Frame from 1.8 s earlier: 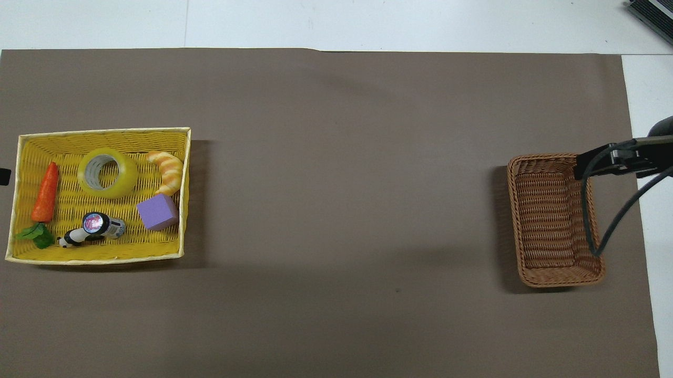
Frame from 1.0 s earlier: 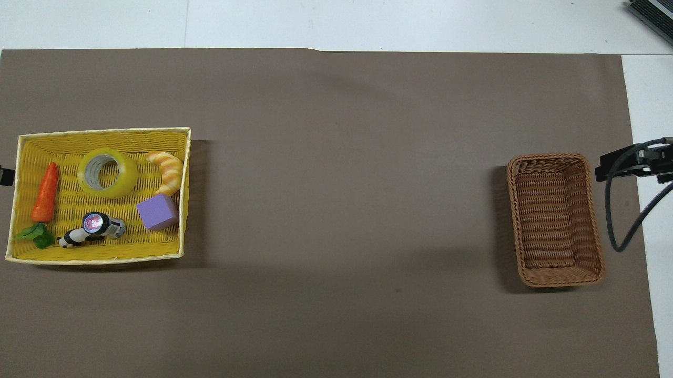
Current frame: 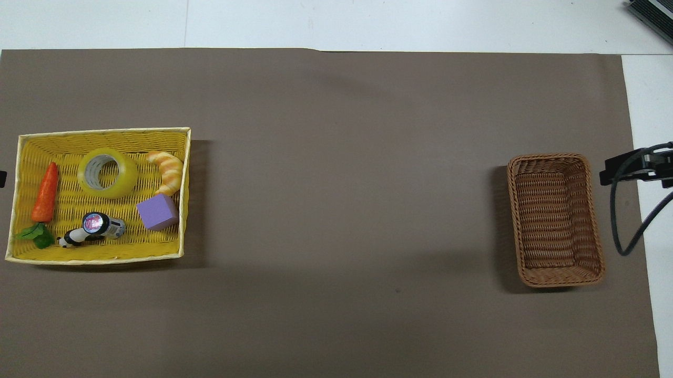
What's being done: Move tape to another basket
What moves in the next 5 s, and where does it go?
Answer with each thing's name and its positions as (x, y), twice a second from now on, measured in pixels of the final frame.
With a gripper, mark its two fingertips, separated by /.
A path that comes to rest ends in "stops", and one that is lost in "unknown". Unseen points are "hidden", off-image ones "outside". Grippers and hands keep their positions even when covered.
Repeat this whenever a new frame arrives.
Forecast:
robot's left gripper: outside outside outside (1, 179)/outside (39, 179)/outside (80, 183)/(38, 174) (96, 178)/(56, 169) (100, 168)/(61, 163) (101, 168)/(64, 164) (93, 168)/(82, 167) (89, 162)/(80, 161)
robot's right gripper: (664, 181)/(606, 178) (664, 181)/(606, 178) (663, 181)/(605, 178) (660, 177)/(603, 176) (660, 174)/(602, 172) (650, 172)/(595, 170) (644, 174)/(589, 172) (643, 175)/(588, 174) (642, 178)/(588, 176) (642, 183)/(588, 182) (637, 188)/(584, 186)

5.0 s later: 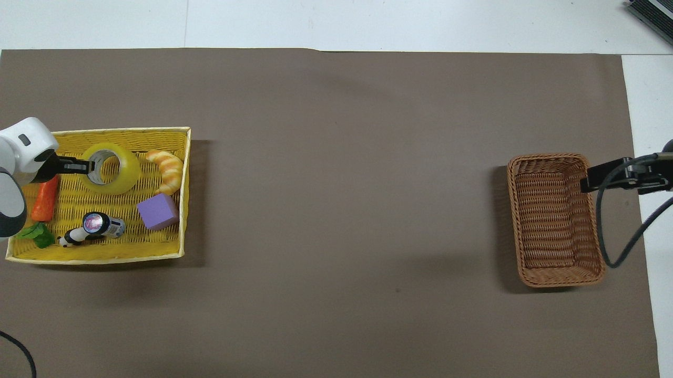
yellow tape roll: (110, 168) (149, 169) (196, 173) (246, 183) (267, 190) (281, 195) (293, 201) (308, 205) (318, 207) (323, 201) (328, 197)
robot's left gripper: (89, 163)/(80, 162) (106, 160)/(97, 159) (175, 167)/(166, 166) (237, 181)/(228, 180) (259, 190)/(251, 190) (271, 196)/(263, 195) (278, 198)/(269, 198) (296, 203)/(287, 203) (299, 202)/(290, 202) (306, 201)/(297, 201) (312, 185)/(272, 188)
robot's right gripper: (639, 188)/(585, 186) (587, 194)/(545, 188) (522, 193)/(494, 182) (437, 197)/(408, 189) (402, 200)/(375, 189) (385, 199)/(360, 184) (371, 206)/(345, 193) (353, 213)/(326, 200) (345, 210)/(325, 200) (334, 205)/(330, 202) (337, 200)/(337, 200)

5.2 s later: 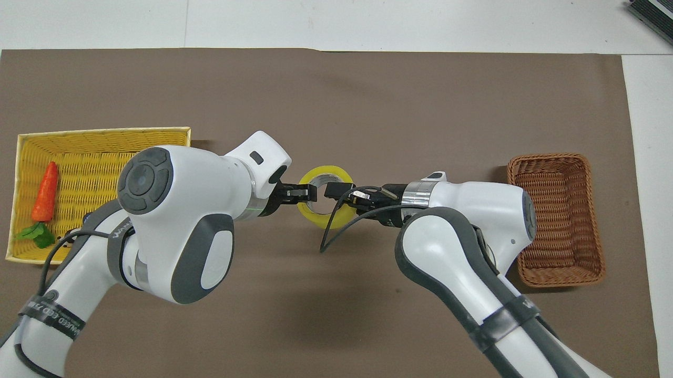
yellow tape roll: (328, 196) (340, 190) (395, 175) (462, 172) (508, 182) (544, 215) (563, 228) (571, 229) stops
robot's left gripper: (301, 176)/(260, 179) (216, 146)/(167, 148) (101, 137)/(42, 131) (39, 155)/outside stops
robot's right gripper: (338, 200)/(338, 200) (365, 188)/(365, 188) (429, 177)/(429, 177) (500, 177)/(500, 177) (566, 200)/(566, 200) (572, 227)/(572, 227) (587, 232)/(557, 229) (622, 195)/(575, 192) (640, 162)/(587, 159) (630, 171)/(573, 171) (650, 179)/(590, 179)

